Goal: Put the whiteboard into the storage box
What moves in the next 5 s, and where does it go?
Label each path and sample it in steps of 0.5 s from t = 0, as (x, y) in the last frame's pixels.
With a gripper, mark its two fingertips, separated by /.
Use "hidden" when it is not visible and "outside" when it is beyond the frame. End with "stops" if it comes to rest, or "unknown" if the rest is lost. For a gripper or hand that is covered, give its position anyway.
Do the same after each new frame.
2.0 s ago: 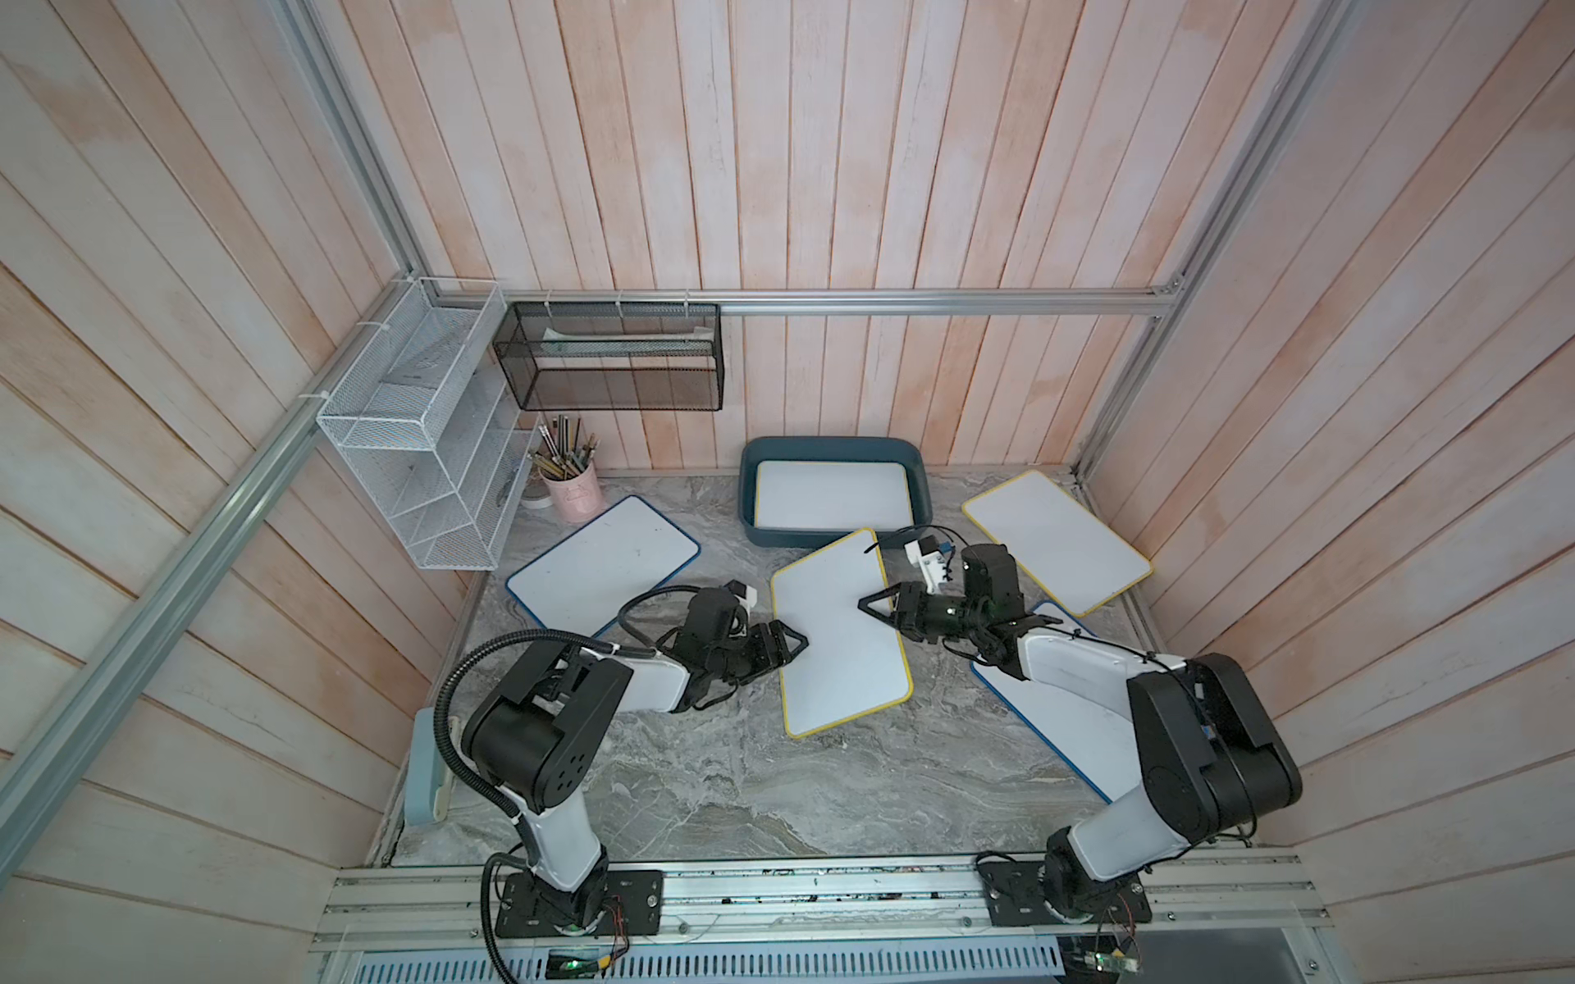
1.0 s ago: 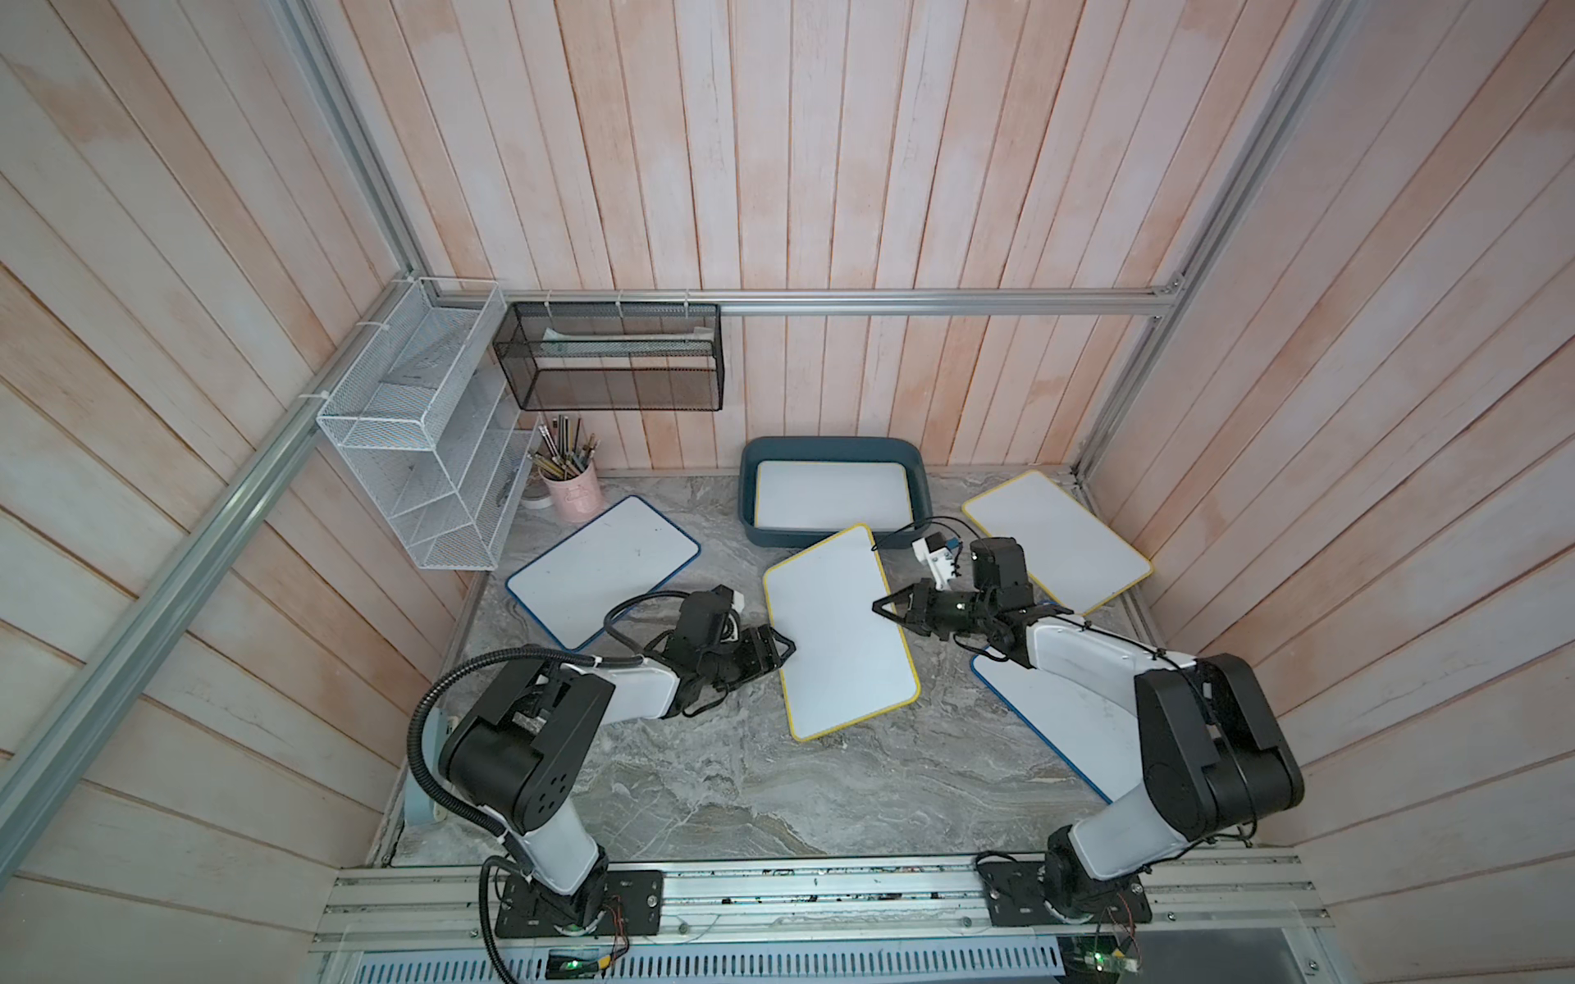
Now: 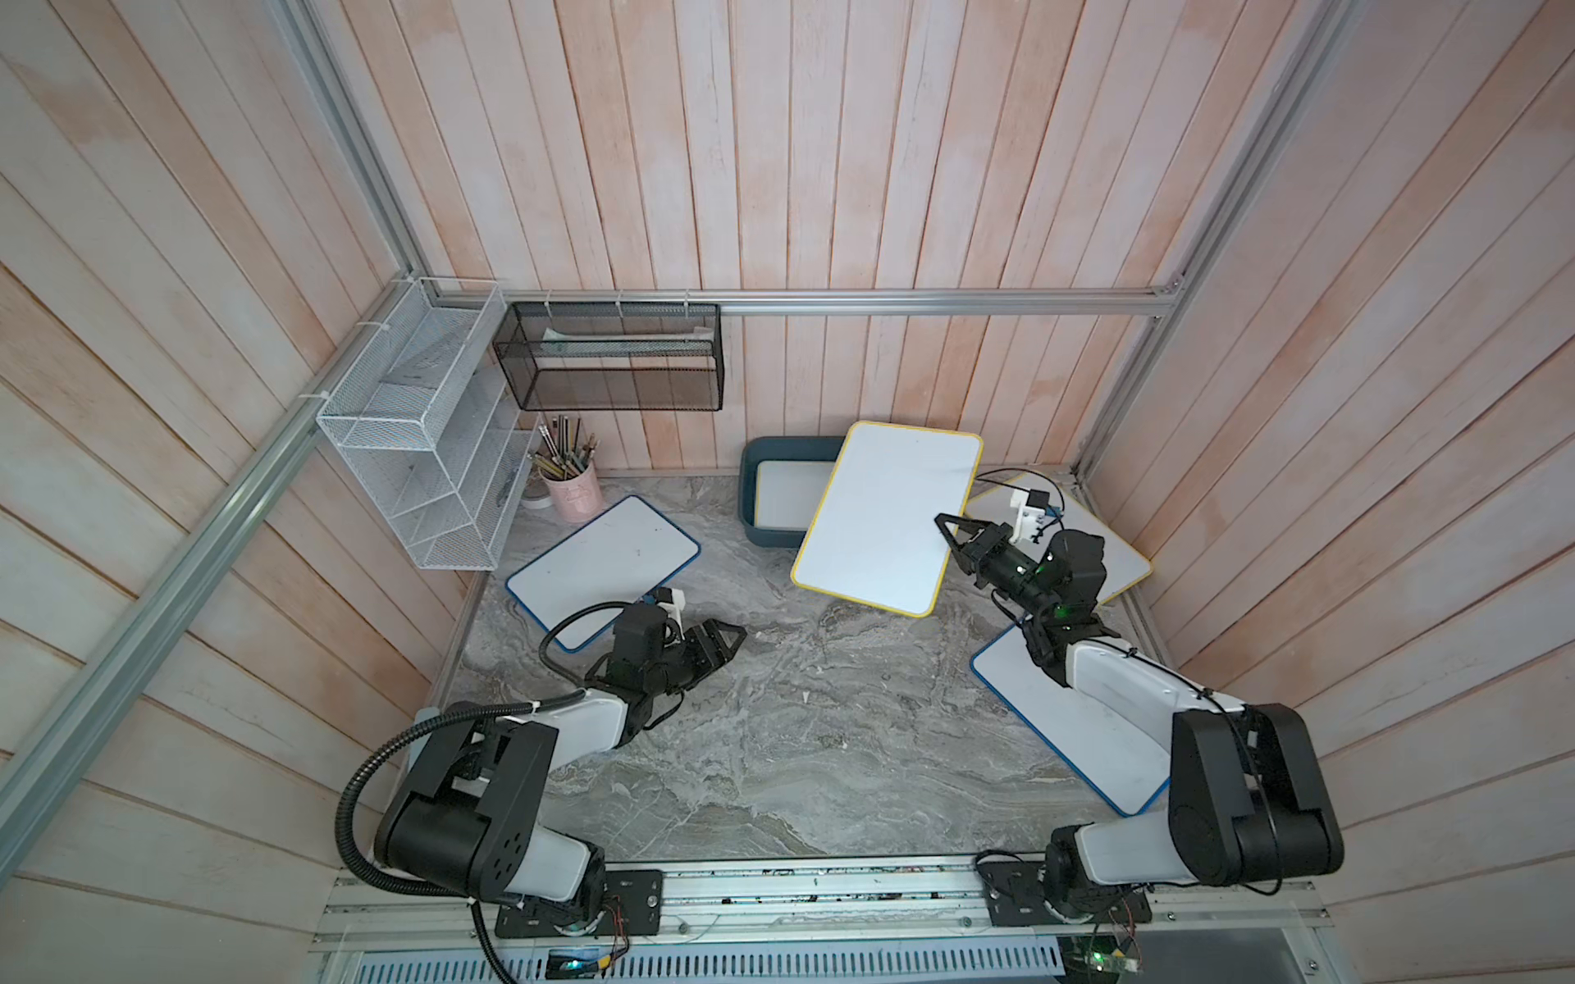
yellow-framed whiteboard: (888, 517) (854, 487) (837, 482) (857, 480) (850, 472) (843, 476) (838, 477) (834, 486) stops
robot's left gripper: (718, 651)/(744, 631) (705, 609)/(731, 591) (664, 613)/(692, 593) (657, 625)/(688, 610) (671, 635)/(697, 616) (668, 625)/(690, 605) (663, 624)/(683, 602) (658, 622)/(678, 600) (651, 621)/(672, 598) (633, 633)/(659, 609) (589, 622)/(627, 599)
robot's right gripper: (939, 516)/(939, 518) (891, 504)/(891, 506) (860, 503)/(860, 504) (872, 509)/(872, 511) (857, 491)/(857, 492) (849, 498)/(849, 500) (838, 485)/(838, 490) (835, 495)/(837, 509) (844, 458)/(846, 470) (794, 510)/(803, 517) (792, 571)/(802, 570)

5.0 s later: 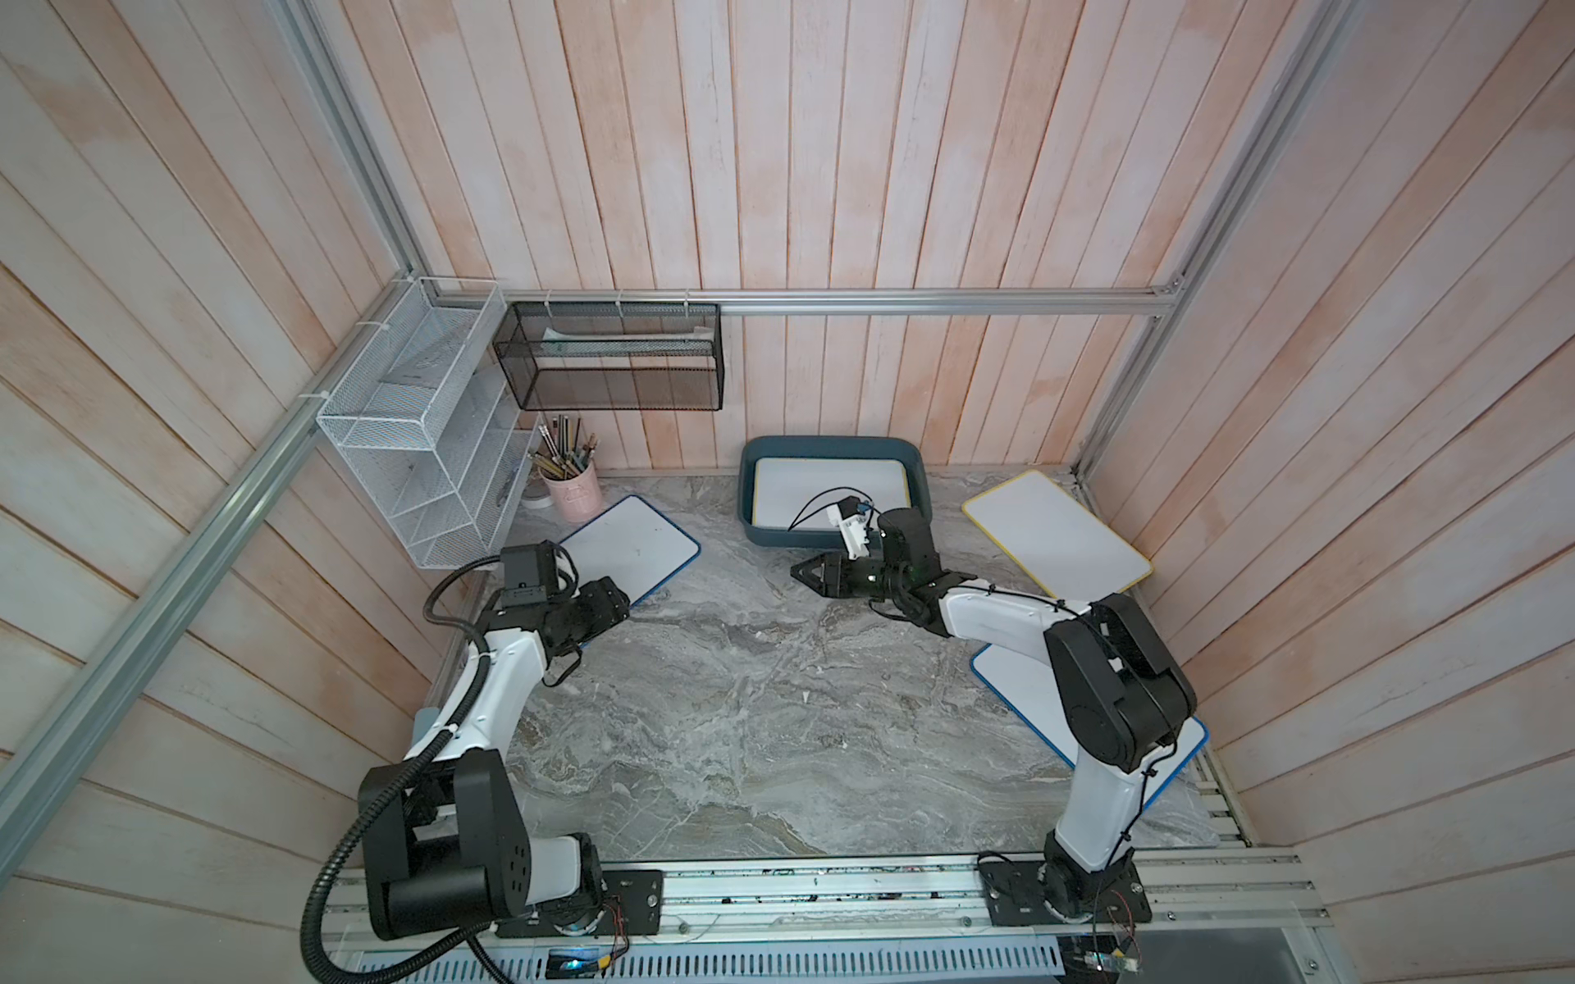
robot's left gripper: (589, 622)/(627, 599) (565, 566)/(610, 553) (550, 561)/(596, 557) (546, 535)/(590, 533) (540, 531)/(582, 527) (546, 534)/(587, 530) (545, 555)/(587, 551) (536, 554)/(580, 552) (536, 552)/(577, 547) (541, 554)/(582, 549) (552, 566)/(593, 560)
robot's right gripper: (792, 571)/(802, 570) (804, 613)/(814, 610) (818, 620)/(827, 617) (820, 615)/(830, 612) (821, 614)/(830, 611) (825, 616)/(835, 613) (831, 612)/(841, 610) (840, 606)/(850, 604) (847, 605)/(856, 604) (853, 603)/(862, 602) (859, 597)/(867, 597)

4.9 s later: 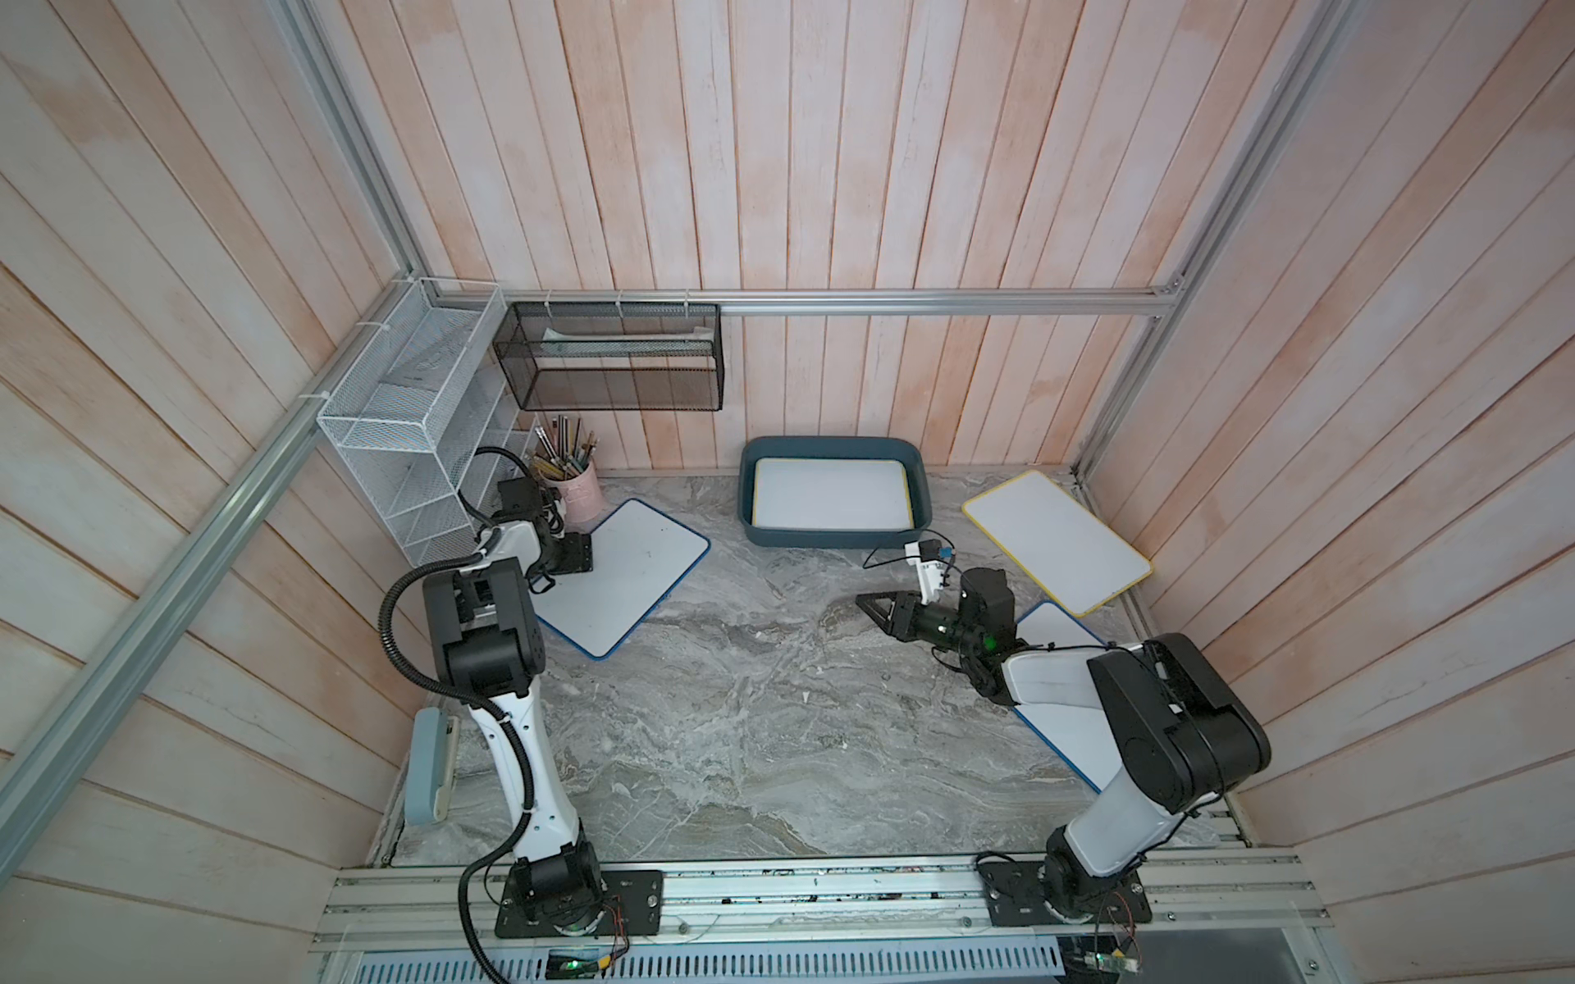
blue-framed whiteboard: (618, 578) (663, 587) (691, 601) (694, 603) (698, 603) (716, 626) (736, 654) (752, 674) (757, 674) (765, 673) (780, 667)
robot's left gripper: (549, 564)/(591, 559) (601, 590)/(644, 585) (629, 653)/(673, 640) (623, 637)/(658, 612) (634, 628)/(667, 604) (664, 664)/(701, 645) (681, 706)/(723, 687) (670, 683)/(705, 658) (682, 678)/(712, 653) (701, 684)/(731, 662) (711, 680)/(737, 656)
robot's right gripper: (858, 598)/(867, 598) (861, 597)/(869, 597) (848, 611)/(856, 612) (757, 600)/(768, 599) (747, 603)/(759, 603) (771, 626)/(782, 627) (812, 673)/(823, 676) (823, 600)/(834, 602) (820, 628)/(832, 630) stops

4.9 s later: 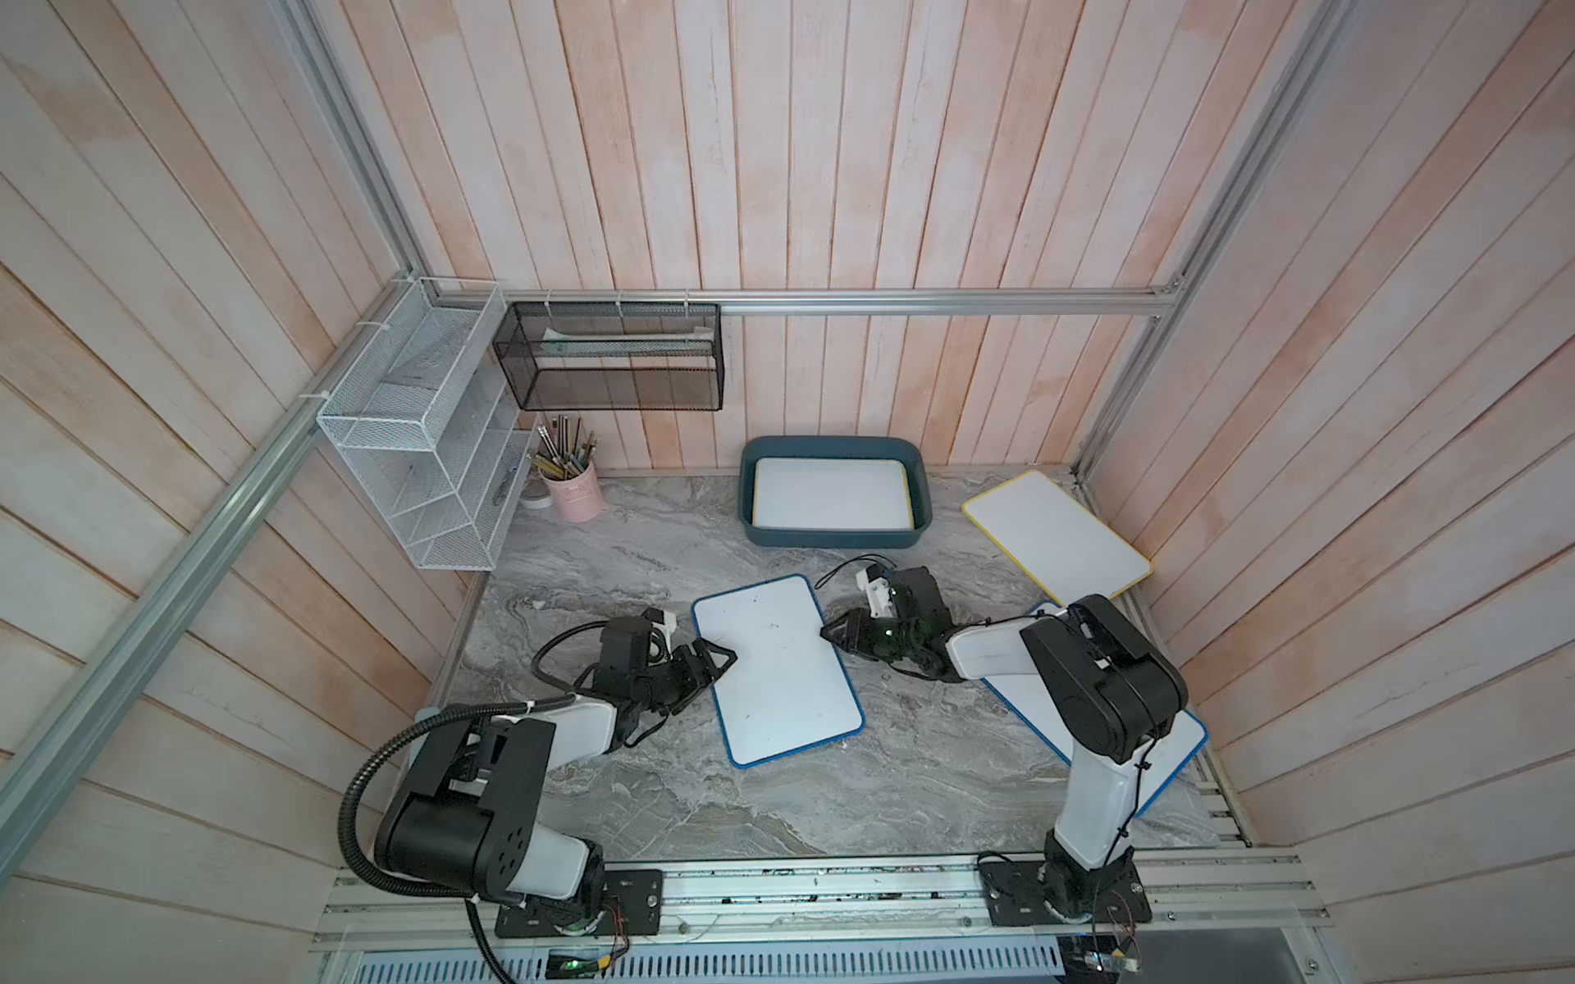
blue-framed whiteboard: (778, 669) (785, 662) (787, 640) (794, 644) (797, 649) (786, 660) (789, 661) (791, 655) (789, 643) (786, 634) (786, 631)
robot's left gripper: (709, 681)/(735, 658) (718, 677)/(743, 654) (728, 670)/(751, 647) (743, 676)/(766, 654) (740, 678)/(765, 656) (716, 673)/(742, 649) (718, 674)/(744, 651) (723, 665)/(749, 644) stops
robot's right gripper: (821, 632)/(832, 636) (826, 623)/(836, 628) (824, 582)/(832, 588) (808, 620)/(814, 626) (865, 611)/(876, 615) (846, 658)/(856, 661) (834, 633)/(844, 637) (843, 627)/(849, 636) (838, 597)/(842, 605) (831, 581)/(833, 588) (831, 574)/(832, 582)

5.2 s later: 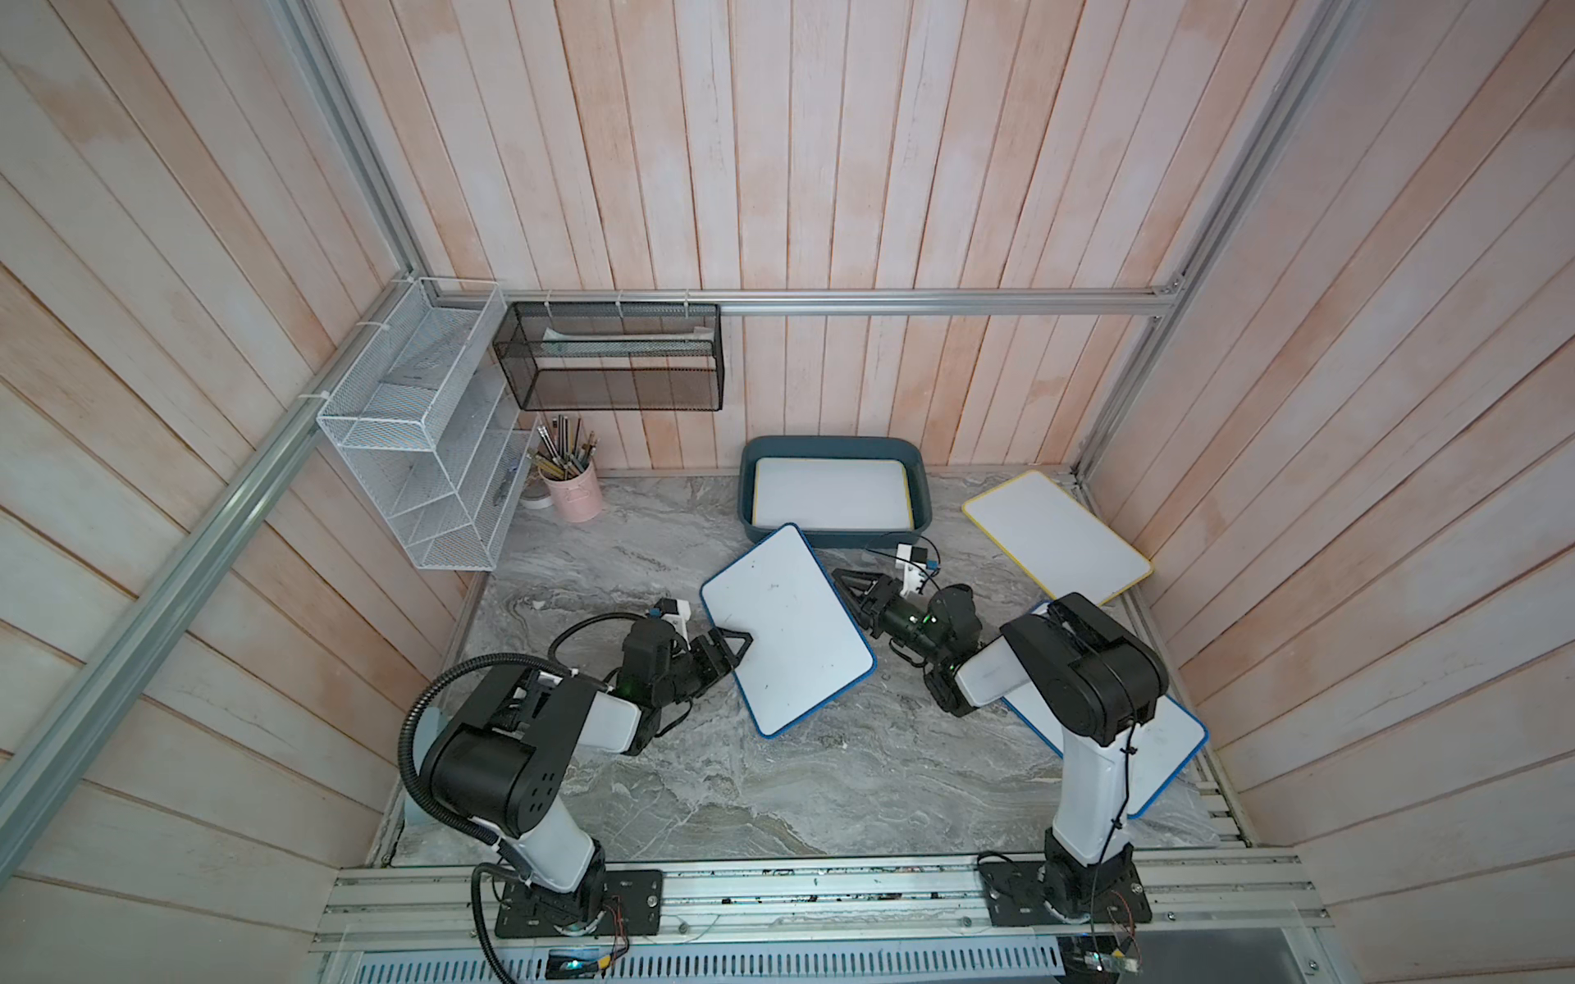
blue-framed whiteboard: (787, 630) (790, 631) (792, 633) (795, 635) (807, 640) (808, 640) (812, 638) (830, 606) (847, 574) (868, 540) (894, 502)
robot's right gripper: (833, 574)/(834, 582) (834, 573)/(834, 583) (819, 590)/(819, 600) (821, 608)/(823, 614) (831, 617)/(835, 624) (837, 620)/(842, 627) (842, 628)/(843, 629) (854, 622)/(854, 622) (871, 574)/(871, 575) (909, 536)/(910, 537) (934, 504)/(934, 505)

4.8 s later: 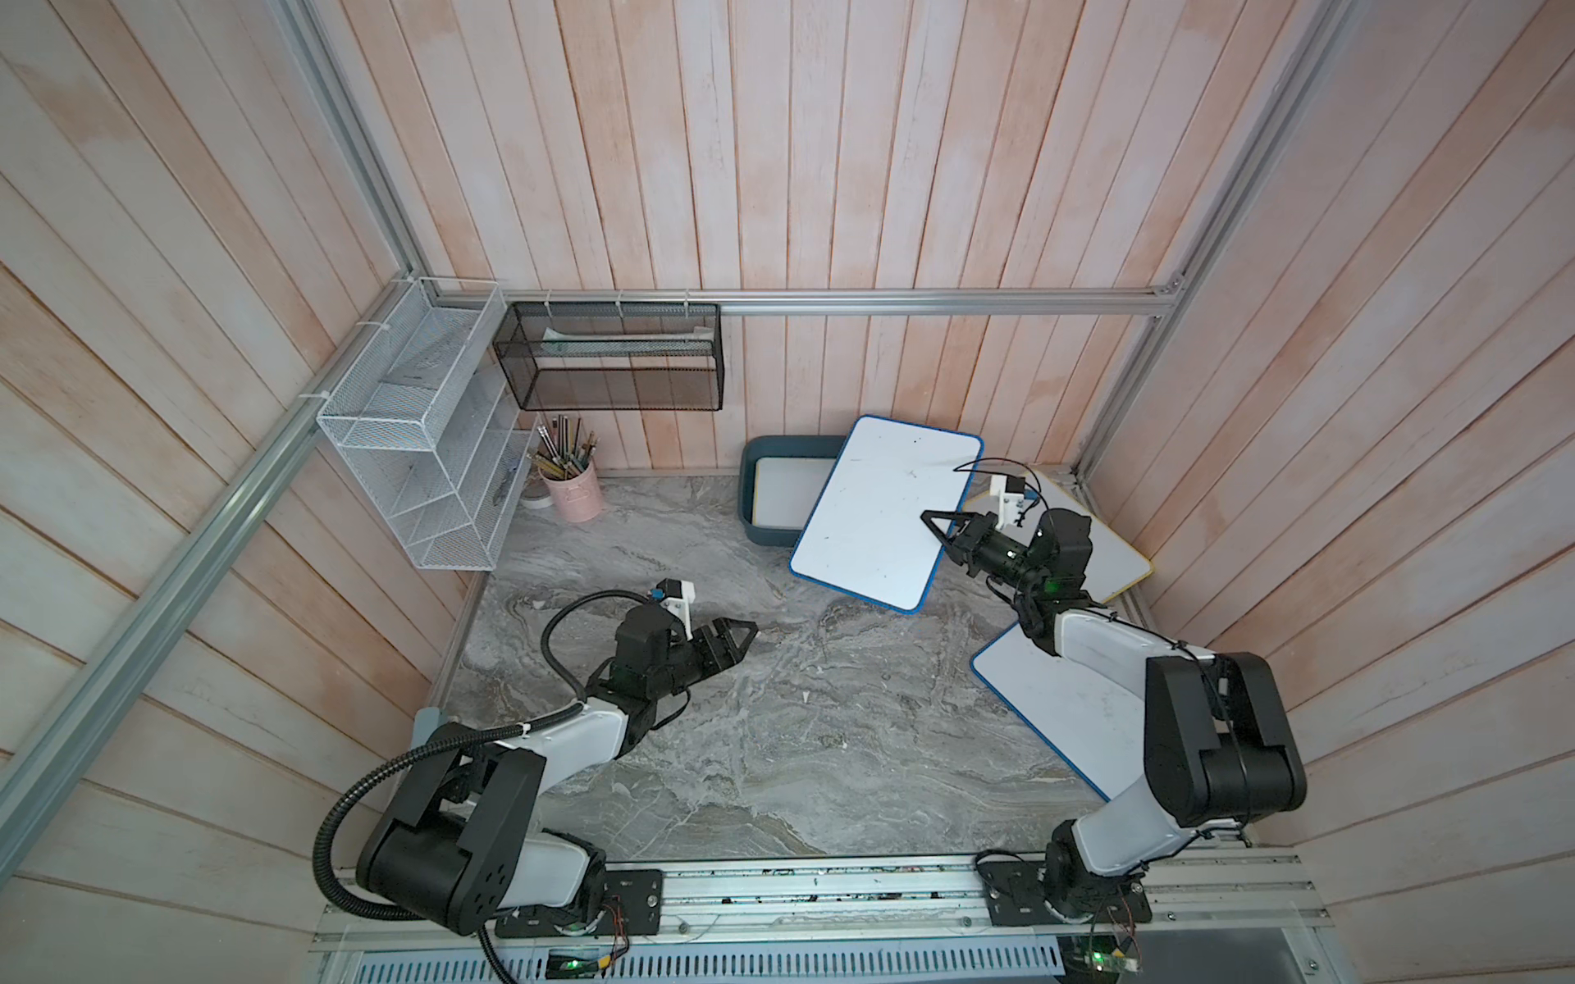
blue-framed whiteboard: (886, 514) (906, 485) (886, 497) (876, 499) (868, 496) (855, 499) (842, 502) (838, 508) (837, 507) (833, 498) (833, 494)
robot's left gripper: (726, 642)/(755, 627) (726, 638)/(756, 625) (726, 639)/(756, 627) (713, 648)/(743, 635) (711, 646)/(741, 634) (698, 658)/(728, 645) (705, 657)/(735, 644) stops
robot's right gripper: (925, 514)/(925, 515) (938, 496)/(938, 497) (910, 511)/(910, 512) (892, 517)/(892, 518) (884, 516)/(883, 517) (862, 510)/(862, 511) (861, 508)/(858, 521) (845, 497)/(844, 510) (834, 480)/(837, 494) (814, 499)/(822, 520) (836, 492)/(843, 514)

